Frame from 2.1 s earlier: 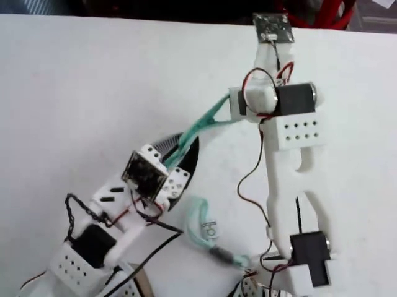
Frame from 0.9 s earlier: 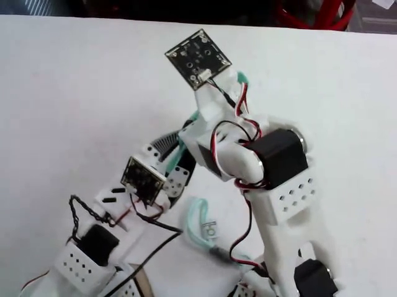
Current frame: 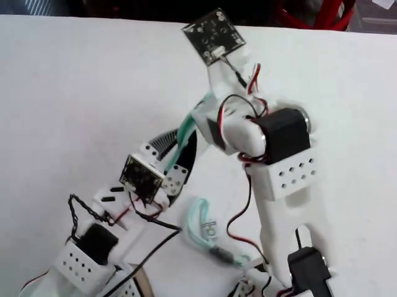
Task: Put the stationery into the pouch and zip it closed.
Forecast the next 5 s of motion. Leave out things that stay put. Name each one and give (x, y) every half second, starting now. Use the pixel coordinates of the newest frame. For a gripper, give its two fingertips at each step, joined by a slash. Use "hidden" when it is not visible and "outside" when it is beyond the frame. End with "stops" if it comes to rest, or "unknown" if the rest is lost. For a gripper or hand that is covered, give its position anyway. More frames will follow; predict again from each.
translucent teal zipper pouch: (203, 121) (202, 121) (198, 119) (197, 118) (199, 117) (202, 117) (205, 120) (207, 121) (209, 121) (213, 126) (209, 124)
right gripper: (201, 106)/(223, 95) (187, 118)/(213, 103) (185, 114)/(209, 99) (185, 111)/(208, 97) (188, 108)/(211, 94) (193, 102)/(215, 91) (203, 101)/(222, 91) (208, 101)/(226, 92) (215, 103)/(232, 93) (224, 103)/(244, 94) (221, 102)/(244, 91)

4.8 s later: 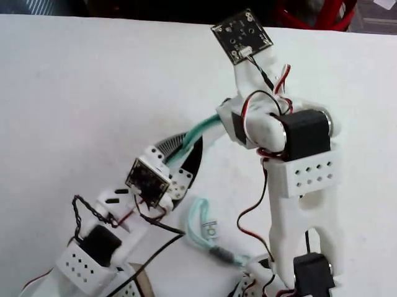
translucent teal zipper pouch: (213, 127) (203, 119) (199, 116) (200, 117) (203, 118) (203, 118) (202, 119) (205, 122) stops
left gripper: (191, 132)/(202, 136) (184, 128)/(194, 131) (181, 125)/(190, 129) (182, 126)/(191, 130) (184, 128)/(193, 131) (183, 128)/(193, 131) (183, 128)/(193, 131) (186, 130)/(195, 134) (188, 131)/(197, 137) stops
right gripper: (226, 103)/(247, 95) (214, 99)/(239, 87) (198, 103)/(223, 90) (191, 107)/(215, 94) (207, 106)/(228, 94) (213, 98)/(237, 85) (208, 96)/(236, 82) (210, 110)/(233, 97) (212, 124)/(230, 112) (202, 126)/(222, 113) (193, 128)/(214, 114)

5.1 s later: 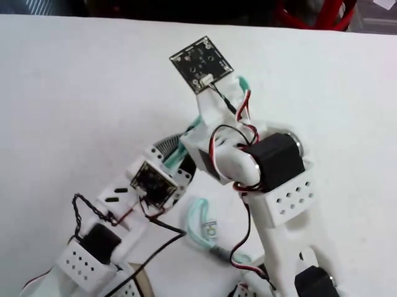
right gripper: (191, 128)/(212, 114) (190, 120)/(207, 110) (218, 111)/(238, 101) (226, 118)/(241, 108) (228, 123)/(240, 116) (224, 126)/(234, 123) (218, 127)/(227, 124) (209, 128)/(221, 121) (205, 127)/(215, 121) (210, 129)/(216, 125) (213, 130)/(218, 126)

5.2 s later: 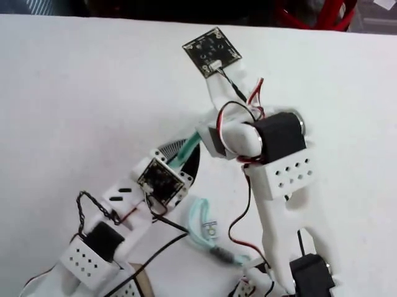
translucent teal zipper pouch: (207, 129) (206, 128) (207, 128) (208, 130) (209, 133) (211, 136) (209, 136) (204, 134) (199, 130) (194, 125) (196, 124)
left gripper: (190, 139)/(199, 144) (190, 140)/(198, 144) (191, 140)/(200, 146) (193, 140)/(201, 148) (194, 140)/(203, 150) (196, 143)/(204, 153) (195, 145)/(203, 155) (189, 146)/(198, 156) (183, 145)/(193, 153) (179, 142)/(189, 150) (181, 139)/(190, 146)
right gripper: (212, 130)/(217, 126) (209, 130)/(214, 126) (211, 130)/(215, 126) (218, 131)/(220, 126) (226, 131)/(227, 126) (233, 135)/(233, 130) (231, 137)/(230, 132) (226, 142)/(224, 137) (222, 145)/(221, 138) (219, 145)/(220, 135) (213, 145)/(220, 127)

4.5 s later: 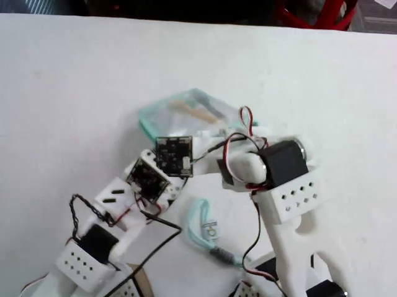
left gripper: (179, 142)/(189, 150) (181, 139)/(190, 146) (184, 136)/(191, 142) (185, 135)/(193, 142) (185, 136)/(193, 142) (185, 137)/(194, 143) (185, 138)/(194, 145) (186, 139)/(193, 147) (186, 140)/(193, 151) (188, 142)/(195, 153) (191, 141)/(198, 153)
right gripper: (219, 145)/(220, 135) (213, 145)/(220, 127) (207, 144)/(219, 119) (206, 130)/(225, 111) (201, 126)/(220, 113) (198, 129)/(216, 117) (197, 132)/(213, 121) (197, 137)/(210, 125) (200, 142)/(208, 134) (206, 142)/(210, 137) (217, 138)/(221, 133)

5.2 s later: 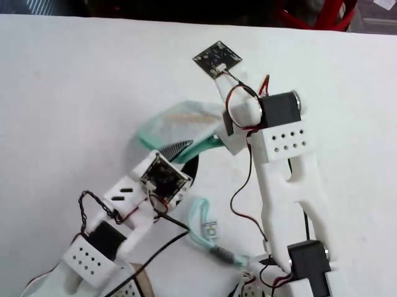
translucent teal zipper pouch: (195, 130) (196, 127) (195, 127) (195, 128) (195, 128) (194, 123) (192, 121) (190, 118) (188, 113) (182, 97) (185, 86)
left gripper: (192, 140)/(198, 153) (187, 138)/(194, 148) (185, 139)/(192, 149) (187, 140)/(194, 151) (188, 140)/(196, 151) (189, 138)/(197, 148) (187, 136)/(195, 145) (184, 134)/(193, 143) (175, 128)/(183, 136) (173, 100)/(181, 107) (185, 78)/(192, 86)
right gripper: (221, 136)/(226, 132) (205, 137)/(217, 128) (194, 140)/(209, 129) (198, 141)/(209, 133) (208, 140)/(212, 135) (220, 130)/(224, 125) (249, 116)/(254, 111) (278, 101)/(283, 98) (304, 105)/(309, 104) (305, 138)/(310, 137) (292, 161)/(297, 161)

